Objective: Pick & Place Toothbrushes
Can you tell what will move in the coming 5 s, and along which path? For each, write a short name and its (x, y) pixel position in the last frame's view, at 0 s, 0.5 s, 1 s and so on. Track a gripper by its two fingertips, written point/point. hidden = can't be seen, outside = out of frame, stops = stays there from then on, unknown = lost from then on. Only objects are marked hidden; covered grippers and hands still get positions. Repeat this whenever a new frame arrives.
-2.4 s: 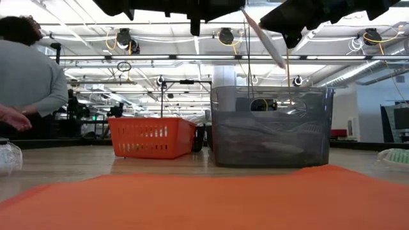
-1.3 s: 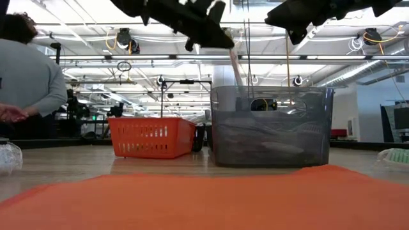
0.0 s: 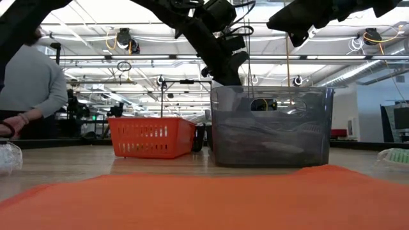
blue wrapped toothbrush: (6, 157) (6, 157) (6, 157) (6, 157) (6, 157) (6, 157) (6, 157) (6, 157) (9, 157) (9, 142) (50, 73)
robot's left gripper: (240, 90)/(241, 90) (240, 88)/(246, 88) (232, 91)/(238, 92) (185, 90)/(189, 90) (131, 85)/(127, 87) (31, 100)/(14, 106) outside outside outside outside (29, 81)/(29, 81)
robot's right gripper: (270, 21)/(268, 25) (270, 23)/(268, 27) (271, 24)/(269, 28) (272, 28)/(270, 32) stops

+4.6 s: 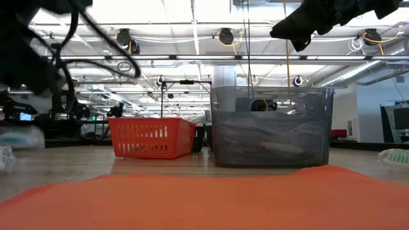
blue wrapped toothbrush: (9, 139) (61, 56) (118, 42) (176, 28) (216, 21) (230, 27) (235, 29) (234, 29) (229, 34) (213, 49) (194, 68)
robot's left gripper: outside (64, 64)/(64, 64) (171, 33)/(171, 33) (201, 20)/(201, 19) (220, 11)/(220, 11) (237, 15)/(237, 15) (238, 18)/(238, 17) (235, 23)/(237, 21) (210, 28)/(214, 24) (203, 30)/(206, 26) (199, 34)/(201, 31)
robot's right gripper: (273, 30)/(271, 34) (272, 29)/(270, 32) (257, 16)/(256, 20) outside outside outside/(231, 2) outside outside outside (216, 32)/(216, 32) (188, 55)/(188, 55)

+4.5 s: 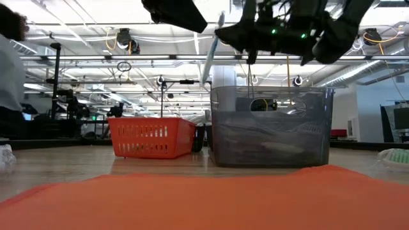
blue wrapped toothbrush: (213, 49) (194, 68) (174, 87) (169, 96) (168, 101) (172, 107) (184, 108) (189, 118) stops
robot's right gripper: (216, 32)/(216, 32) (188, 55)/(188, 55) (177, 72)/(177, 73) (173, 88)/(173, 88) (170, 90)/(172, 93) (167, 82)/(172, 90) (169, 75)/(175, 82) (183, 71)/(188, 75) (228, 69)/(228, 75) (286, 58)/(278, 71) (388, 71)/(365, 91)

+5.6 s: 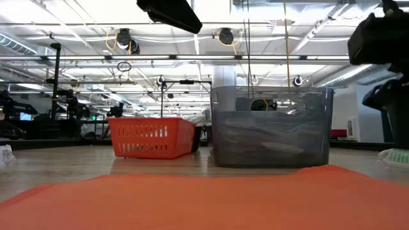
green wrapped toothbrush: (398, 160) (398, 160) (399, 162) (396, 83) (347, 36) (294, 13) (262, 6) (245, 5) (243, 5) (239, 9) (219, 23)
robot's left gripper: (199, 31)/(201, 28) (199, 32)/(201, 29) (199, 32)/(201, 29) (202, 31)/(205, 28) (213, 14)/(217, 9) (220, 1)/outside outside outside outside outside outside
robot's right gripper: outside/(406, 143) outside outside (407, 86)/(407, 86) outside outside outside outside outside outside outside

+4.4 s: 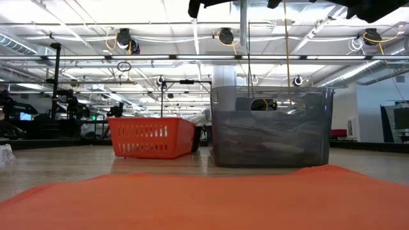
green wrapped toothbrush: (243, 6) (223, 21) (203, 35) (181, 54) (167, 71) (158, 95) (158, 107) (171, 119) (174, 121) stops
robot's left gripper: outside outside (223, 13)/(223, 12) (189, 49)/(189, 49) (177, 65)/(177, 64) (166, 96)/(167, 95) (159, 106)/(163, 104) (157, 107)/(165, 103) (115, 100)/(113, 89) outside outside

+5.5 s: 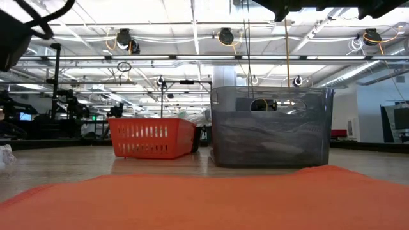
blue wrapped toothbrush: (4, 159) (5, 158) (2, 159) (6, 148) (43, 99) (130, 58) (199, 31) (213, 32) (224, 33) (224, 33) (219, 36)
robot's left gripper: outside outside outside outside outside (147, 61)/(147, 61) (206, 13)/(206, 12) (215, 12)/(215, 11) (225, 25)/(225, 25) (226, 23)/(226, 22) (217, 34)/(220, 31)
robot's right gripper: outside outside outside outside outside outside outside outside/(227, 5) (223, 5)/(222, 11) (222, 12)/(222, 12) (225, 16)/(225, 16)

